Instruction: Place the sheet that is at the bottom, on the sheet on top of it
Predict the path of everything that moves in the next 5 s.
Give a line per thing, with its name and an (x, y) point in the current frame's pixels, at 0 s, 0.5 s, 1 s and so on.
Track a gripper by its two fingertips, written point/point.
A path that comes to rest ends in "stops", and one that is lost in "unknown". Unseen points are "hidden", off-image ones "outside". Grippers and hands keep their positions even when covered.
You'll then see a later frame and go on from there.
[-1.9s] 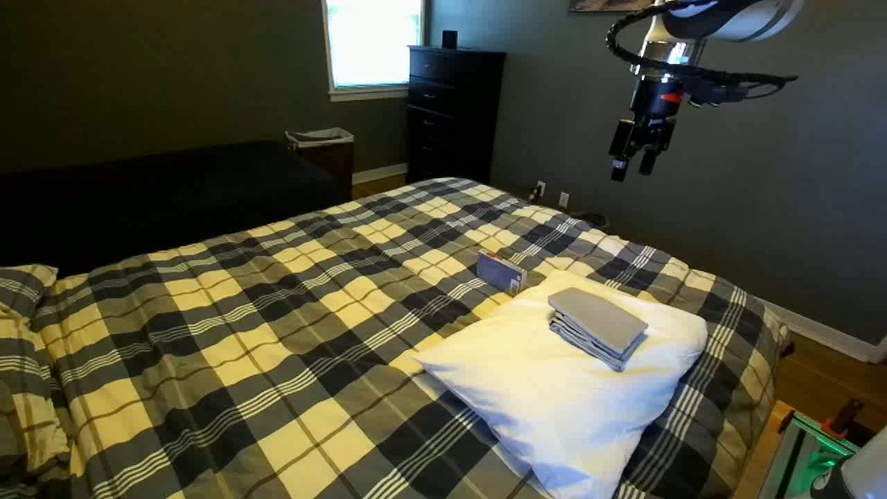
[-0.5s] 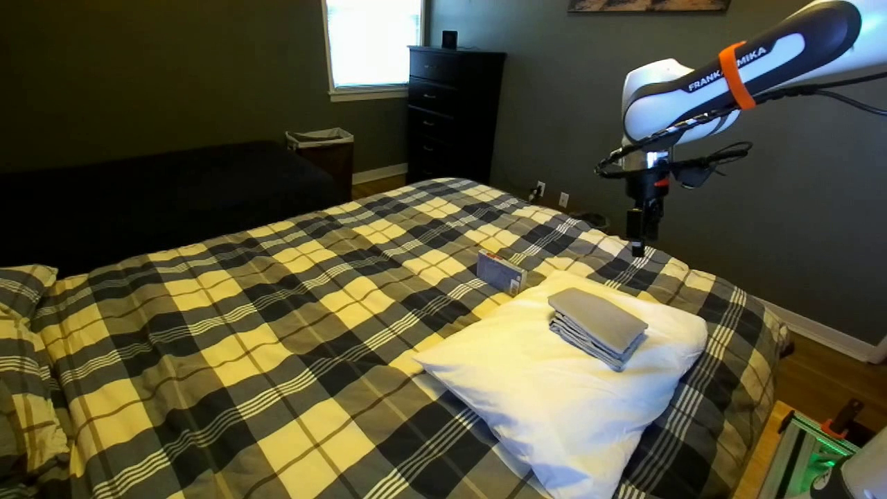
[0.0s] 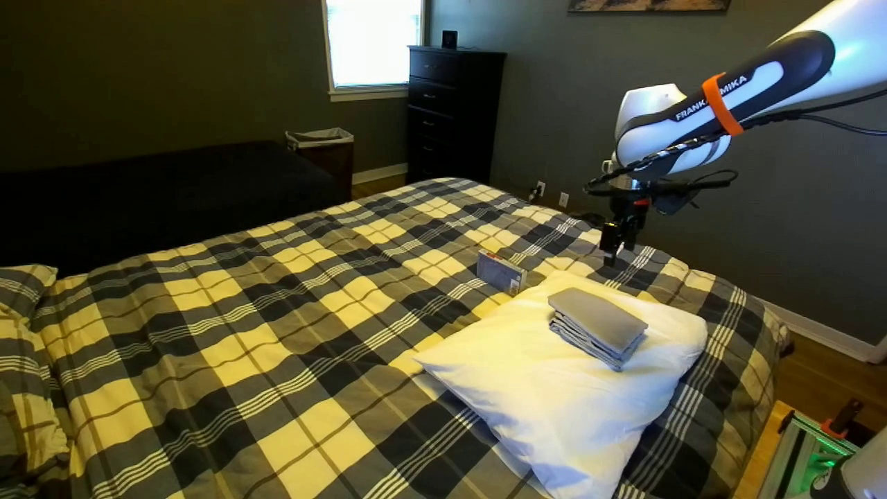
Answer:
gripper: (629, 250)/(611, 265) (605, 260)/(581, 276) (594, 275)/(566, 292) (584, 284)/(556, 302) (576, 288)/(549, 305) (566, 296)/(552, 306) (559, 300)/(558, 300) (557, 287)/(556, 288) (547, 282)/(546, 282) (540, 296)/(540, 297) (558, 289)/(557, 290)

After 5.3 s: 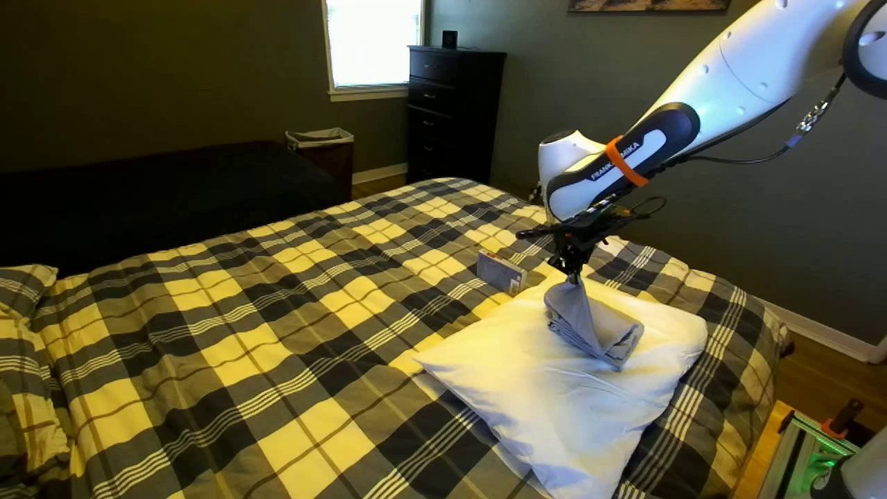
folded gray sheet: (590, 320) (590, 324) (587, 326) (583, 327) (578, 327) (578, 327) (577, 326) (574, 325) (572, 323) (570, 319) (568, 317)
gripper: (577, 281)/(576, 282) (585, 275)/(573, 283) (598, 265)/(574, 272) (611, 280)/(595, 281) (618, 296)/(603, 297) (620, 305)/(603, 307) (606, 309)/(589, 311) (591, 317)/(583, 318) (585, 306)/(584, 306) (579, 297)/(579, 297) (579, 292)/(579, 292)

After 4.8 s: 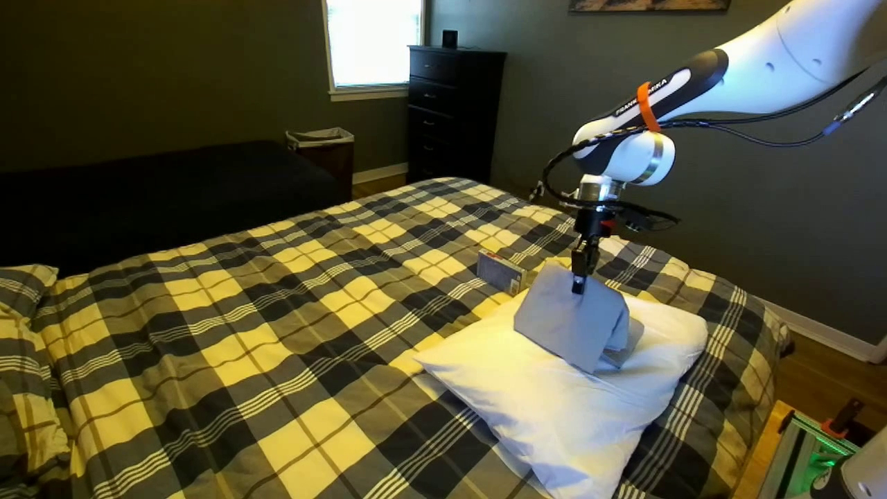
folded gray sheet: (571, 317) (563, 316) (561, 333) (560, 355) (550, 360) (546, 364) stops
gripper: (580, 294)/(579, 294) (577, 292)/(577, 292) (576, 306)/(576, 306) (575, 328)/(575, 329) (564, 334)/(563, 334) (559, 337)/(557, 337) (568, 320)/(555, 322) (579, 303)/(556, 309) (585, 301)/(560, 313) (585, 302)/(560, 318) (577, 305)/(552, 321)

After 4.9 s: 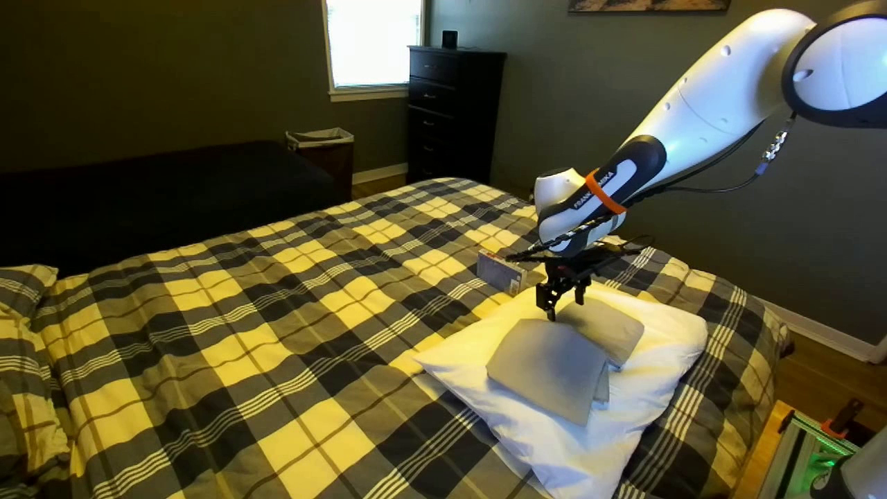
folded gray sheet: (597, 331) (597, 331) (597, 331) (597, 331) (600, 331) (601, 329) (598, 321) (592, 312) (593, 305) stops
gripper: (579, 304)/(554, 319) (572, 308)/(547, 324) (572, 314)/(547, 331) (579, 320)/(557, 335) (574, 326)/(566, 331) (573, 320)/(571, 322) (577, 299)/(574, 300) (581, 282)/(579, 284) (588, 274)/(586, 276) stops

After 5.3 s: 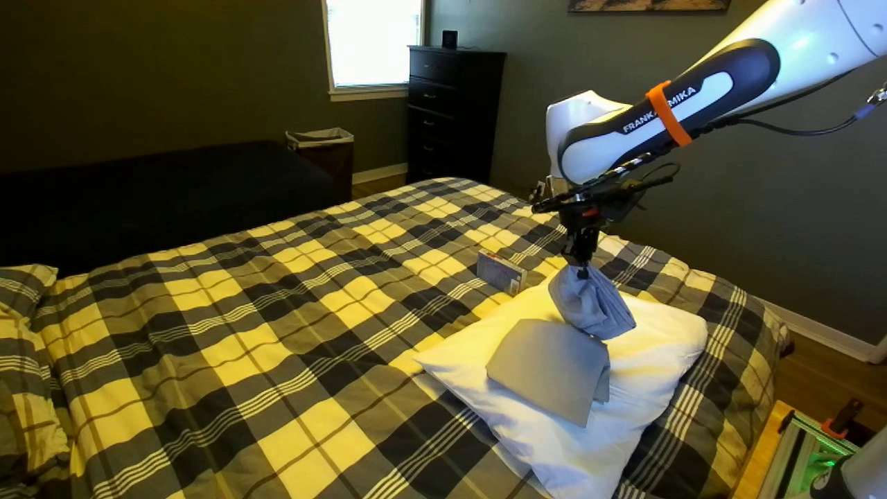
folded gray sheet: (592, 302) (587, 305) (589, 312) (595, 310) (597, 301) (593, 302) (589, 311) (573, 328) (560, 344) (552, 354) (548, 358)
gripper: (586, 275)/(585, 277) (580, 277)/(578, 279) (582, 287)/(581, 290) (584, 282)/(583, 285) (588, 267)/(588, 271) (582, 268)/(582, 272) (578, 283)/(579, 287) (555, 303)/(556, 306) (537, 320)/(538, 323) (533, 328)/(535, 335) (510, 314)/(517, 337)

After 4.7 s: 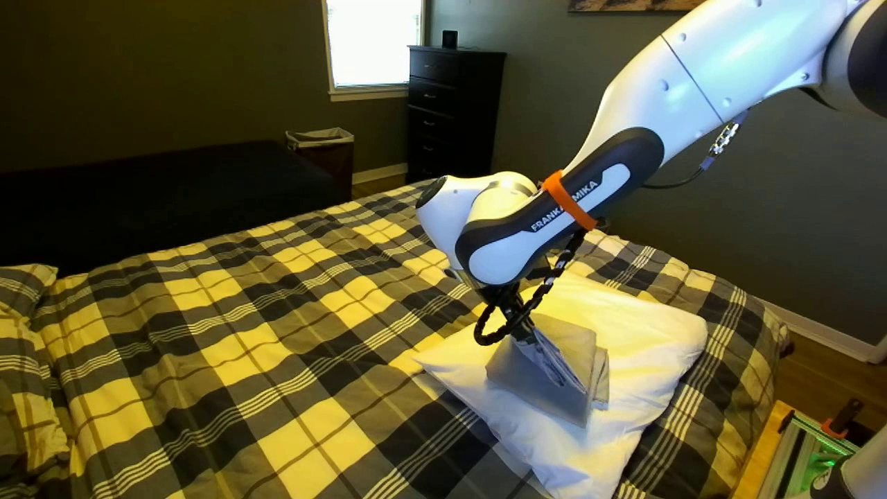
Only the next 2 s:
gripper: (530, 325)/(534, 338) (502, 303)/(510, 331) (516, 275)/(525, 306) (555, 248)/(560, 279) (584, 235)/(586, 265)

